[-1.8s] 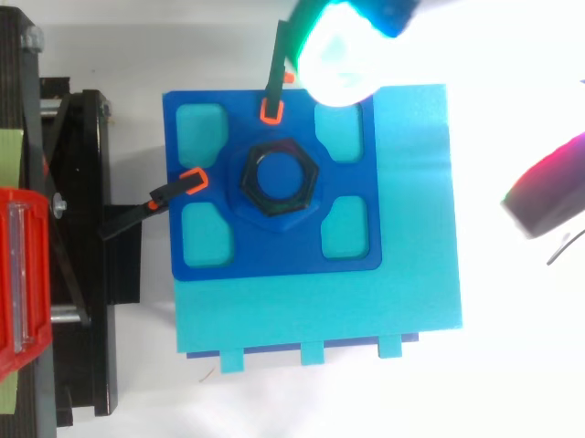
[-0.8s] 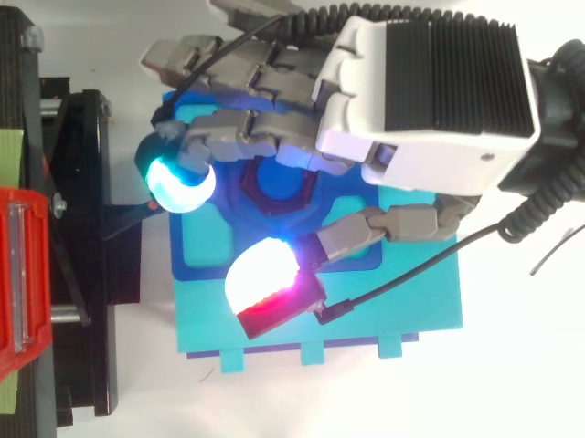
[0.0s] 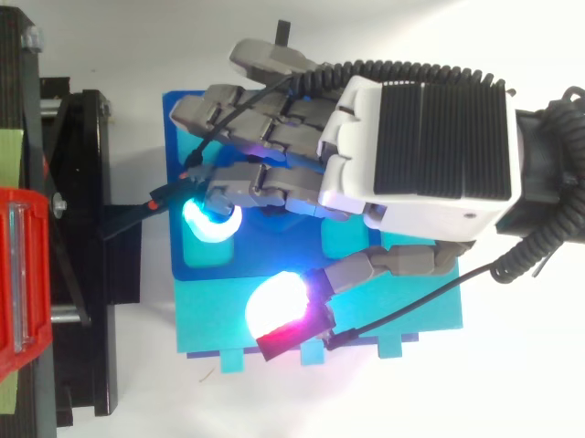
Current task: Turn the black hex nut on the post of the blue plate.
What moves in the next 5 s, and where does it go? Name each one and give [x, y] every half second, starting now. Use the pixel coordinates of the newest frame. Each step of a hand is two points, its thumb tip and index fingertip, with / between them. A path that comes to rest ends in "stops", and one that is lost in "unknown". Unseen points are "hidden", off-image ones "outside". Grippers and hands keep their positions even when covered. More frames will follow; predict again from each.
five-fingered robot hand: [259, 323]/[212, 232] [269, 300]/[221, 222] [278, 274]/[227, 209] [285, 253]/[227, 185] [290, 240]/[227, 168] [283, 249]/[224, 174] [278, 270]/[217, 189] [268, 301]/[201, 212] [275, 353]/[207, 262] [291, 325]/[230, 239] [300, 291]/[236, 219]

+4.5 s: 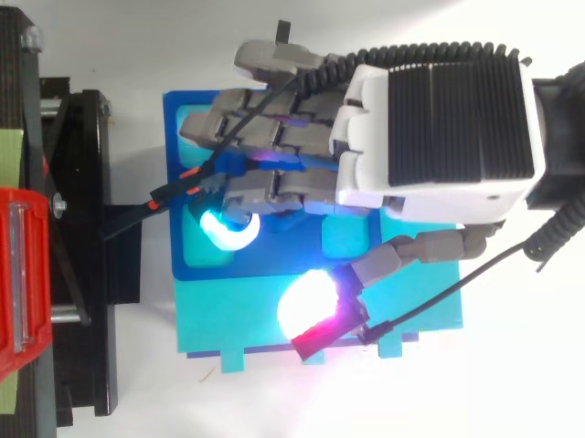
five-fingered robot hand: [291, 325]/[230, 239] [300, 291]/[236, 219] [310, 260]/[241, 196] [324, 232]/[250, 167] [322, 226]/[247, 157] [292, 257]/[221, 184] [262, 289]/[195, 210] [253, 316]/[187, 234] [268, 311]/[203, 231] [281, 299]/[217, 223] [292, 275]/[224, 204]

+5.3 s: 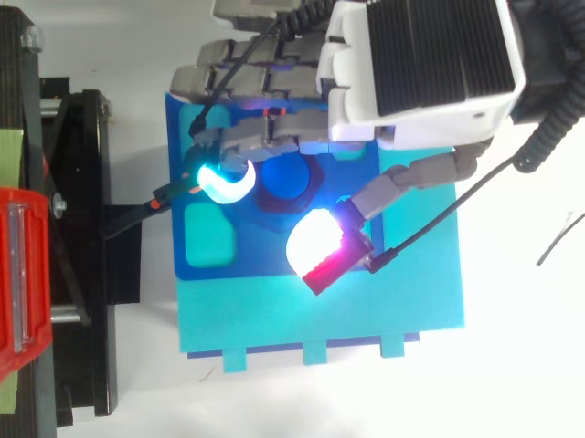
five-fingered robot hand: [299, 260]/[227, 193] [307, 230]/[231, 165] [296, 227]/[217, 159] [285, 275]/[208, 200] [274, 322]/[199, 242] [282, 303]/[209, 227] [290, 283]/[220, 212] [294, 272]/[223, 202] [290, 274]/[217, 202] [286, 275]/[211, 202] [287, 294]/[209, 219]

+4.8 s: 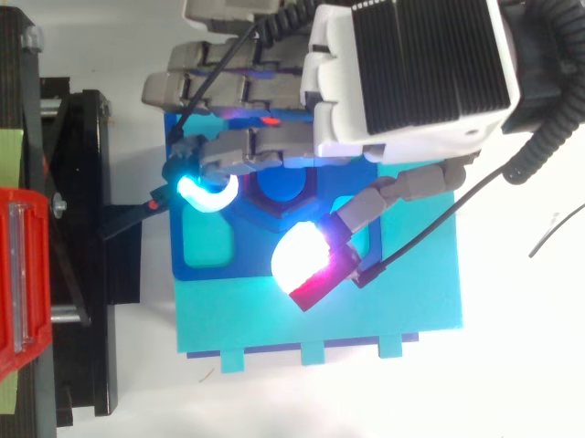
five-fingered robot hand: [284, 276]/[207, 202] [290, 322]/[211, 246] [295, 325]/[219, 249] [298, 306]/[223, 231] [304, 285]/[226, 215] [311, 263]/[230, 199] [318, 248]/[234, 185] [324, 234]/[238, 170] [329, 223]/[242, 159] [332, 223]/[243, 157] [318, 243]/[233, 174]

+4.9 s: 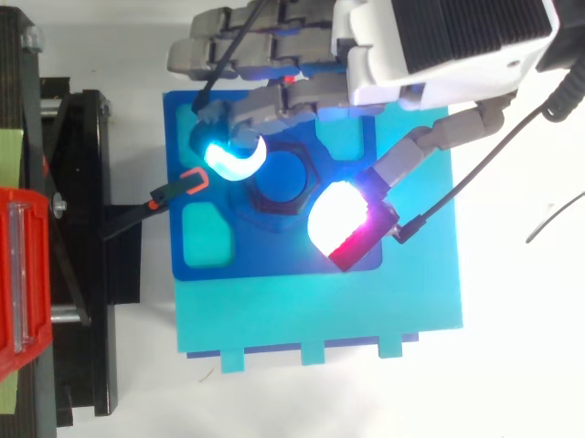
five-fingered robot hand: [321, 237]/[235, 170] [308, 266]/[226, 193] [297, 293]/[219, 214] [299, 310]/[220, 231] [300, 323]/[222, 243] [306, 328]/[228, 249] [311, 322]/[235, 245] [315, 317]/[241, 241] [316, 301]/[242, 235] [314, 290]/[239, 229] [309, 280]/[234, 217]

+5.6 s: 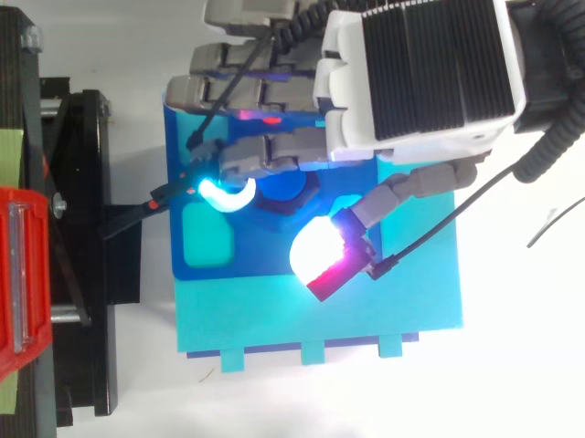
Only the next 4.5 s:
five-fingered robot hand: [303, 267]/[227, 202] [300, 256]/[226, 188] [303, 240]/[229, 172] [312, 228]/[235, 161] [320, 216]/[241, 150] [319, 207]/[242, 142] [305, 226]/[224, 157] [291, 266]/[208, 193] [290, 278]/[208, 204] [294, 288]/[214, 214]

